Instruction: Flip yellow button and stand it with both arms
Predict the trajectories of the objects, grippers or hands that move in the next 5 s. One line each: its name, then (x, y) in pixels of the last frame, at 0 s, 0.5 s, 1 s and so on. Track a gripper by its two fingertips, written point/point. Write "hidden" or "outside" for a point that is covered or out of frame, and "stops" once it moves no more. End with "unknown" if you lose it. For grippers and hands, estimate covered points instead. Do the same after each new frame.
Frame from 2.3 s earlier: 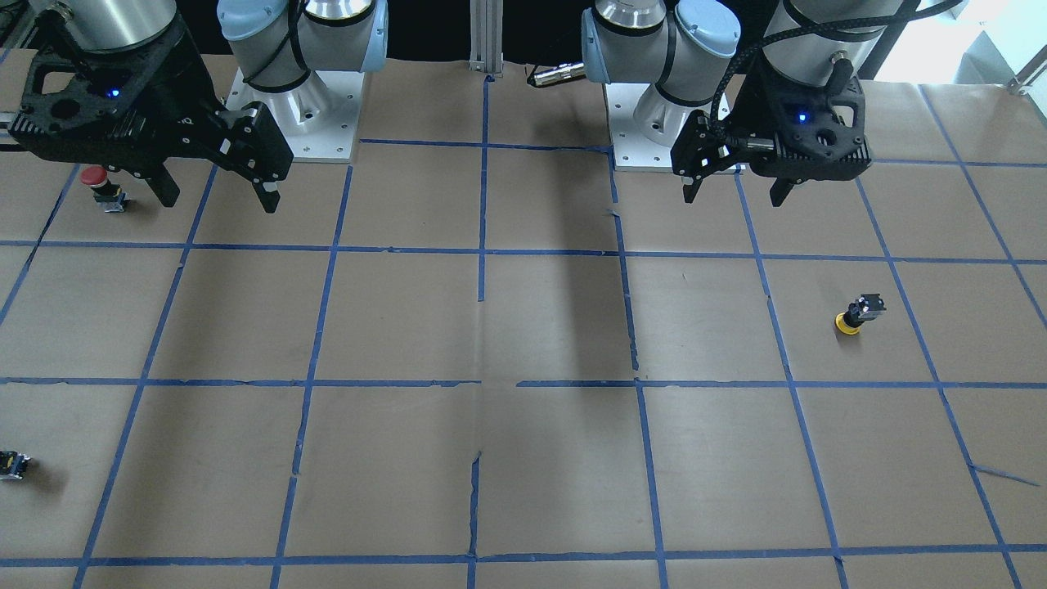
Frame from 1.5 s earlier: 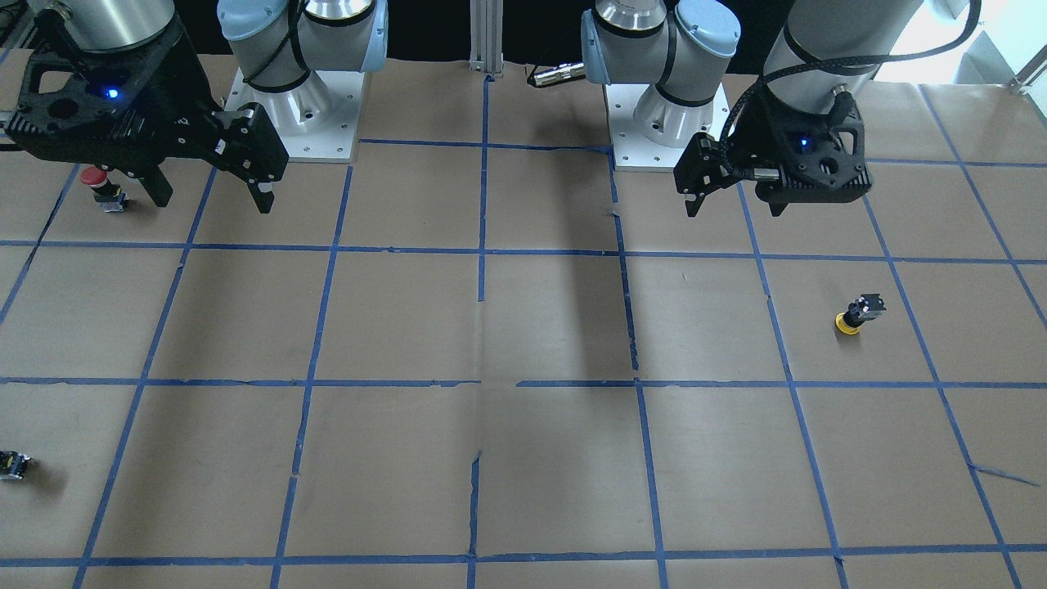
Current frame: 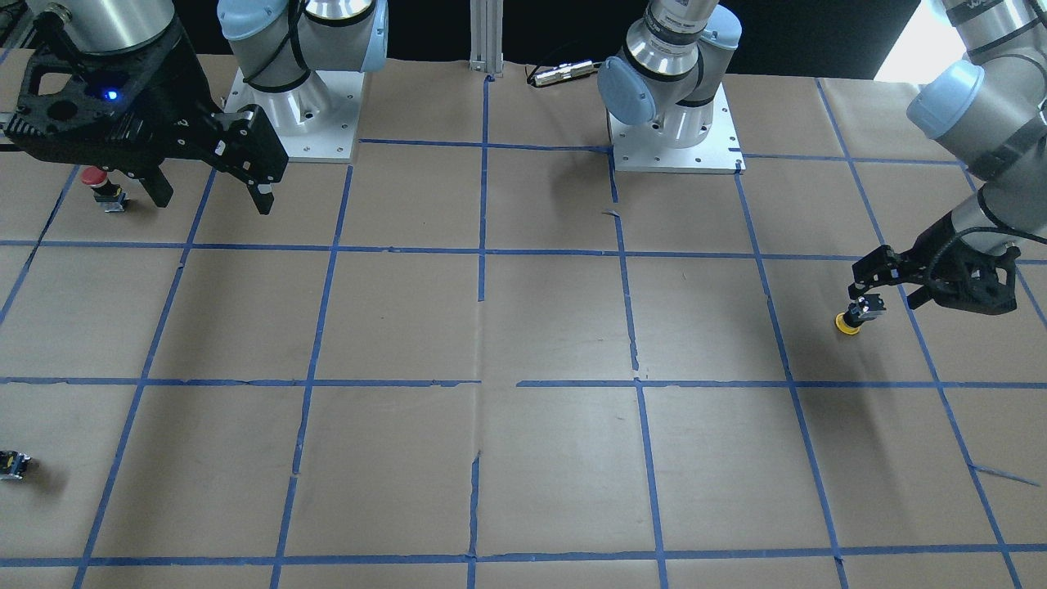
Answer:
yellow push button: (859, 314) (859, 314) (859, 314) (856, 313) (812, 293) (767, 272) (670, 229) (574, 186) (493, 149) (462, 132) (440, 120)
robot's left gripper: (906, 303)/(851, 295) (897, 315)/(848, 308) (883, 314)/(842, 309) (875, 313)/(851, 309) (861, 292)/(840, 287) (778, 274)/(761, 261) (658, 227)/(645, 206) (567, 188)/(559, 161) (509, 160)/(505, 130) (481, 150)/(483, 121) (451, 132)/(456, 102)
robot's right gripper: (264, 208)/(171, 202) (263, 208)/(171, 202) (263, 208)/(171, 202) (262, 209)/(170, 202) (262, 209)/(170, 203) (260, 210)/(168, 204) (238, 209)/(152, 203) (192, 166)/(139, 157) (201, 107)/(179, 97) (259, 59)/(252, 52) (349, 66)/(338, 65)

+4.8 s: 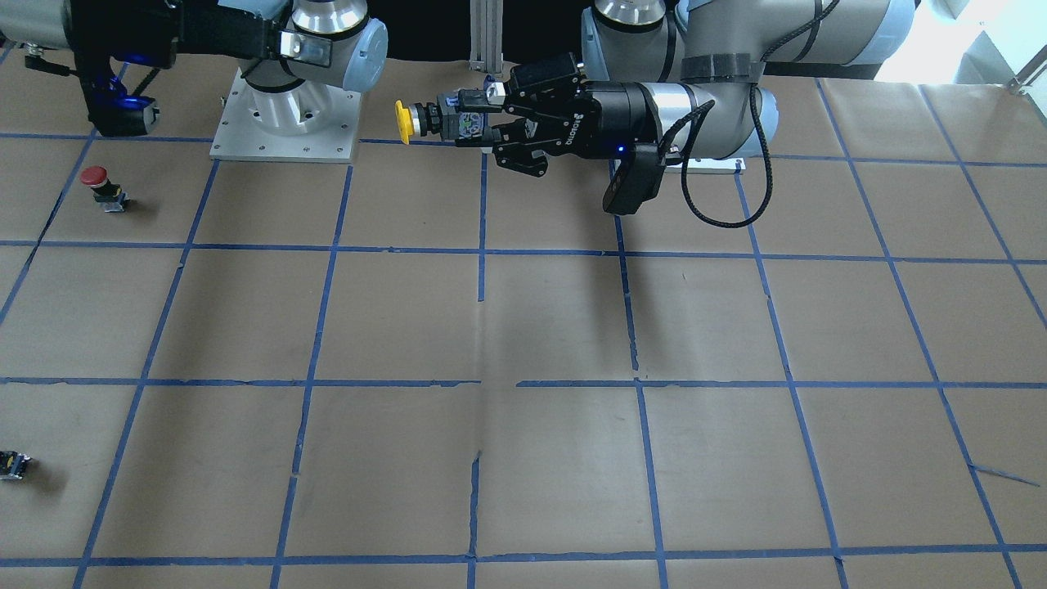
yellow push button: (442, 121) (437, 118) (438, 119) (438, 119) (440, 121) (419, 131) (383, 144) (338, 148) (289, 161) (236, 182) (179, 214)
robot's left gripper: (455, 134)/(459, 104) (449, 130)/(455, 100) (448, 132)/(454, 102) (449, 134)/(455, 104) (449, 134)/(454, 105) (455, 146)/(469, 87) (479, 149)/(483, 91) (526, 187)/(503, 144) (594, 230)/(549, 206) (677, 249)/(611, 235) (741, 232)/(661, 226)
robot's right gripper: (330, 54)/(320, 52) (369, 85)/(355, 85) (413, 111)/(391, 109) (422, 124)/(400, 120) (426, 123)/(415, 120) (424, 124)/(412, 121) (373, 150)/(360, 150) (338, 143)/(316, 153) (295, 146)/(270, 165) (256, 173)/(237, 199) (225, 207)/(215, 235)

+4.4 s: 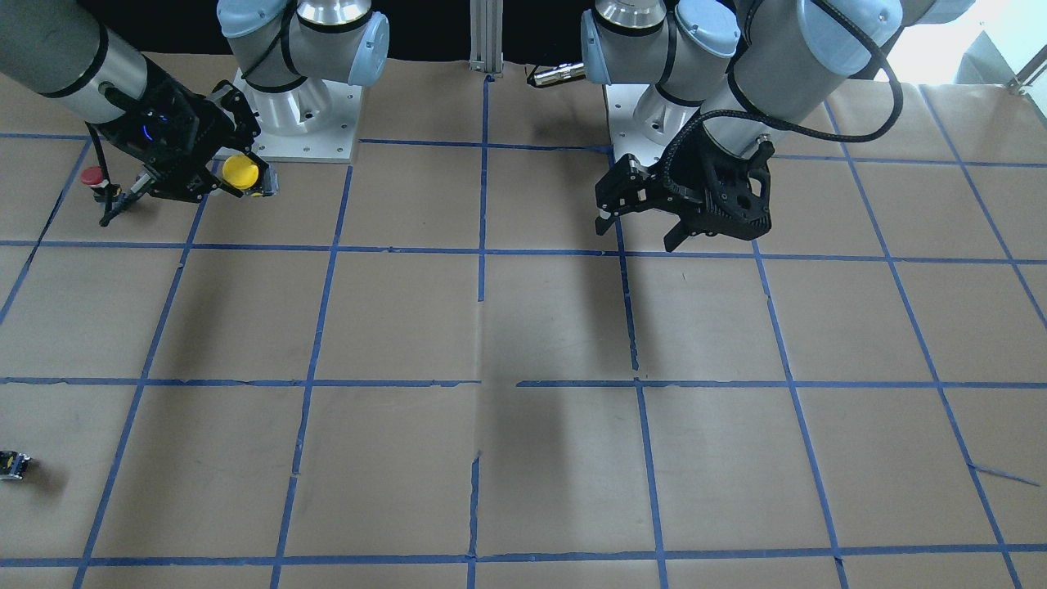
yellow push button: (249, 175) (192, 207) (134, 238) (92, 266) (75, 286) (64, 299) stops
robot's left gripper: (660, 246)/(599, 230) (732, 237)/(653, 229) (746, 232)/(667, 230) (741, 233)/(662, 232) (736, 235)/(659, 233) (738, 235)/(660, 234) (734, 232)/(657, 234) (732, 220)/(654, 219) (742, 203)/(662, 196) stops
robot's right gripper: (263, 166)/(241, 191) (233, 201)/(222, 228) (154, 219)/(149, 245) (77, 257)/(79, 280) (51, 279)/(53, 299) (65, 284)/(66, 304) (47, 268)/(44, 313) outside outside (29, 178)/outside (217, 168)/(128, 194)

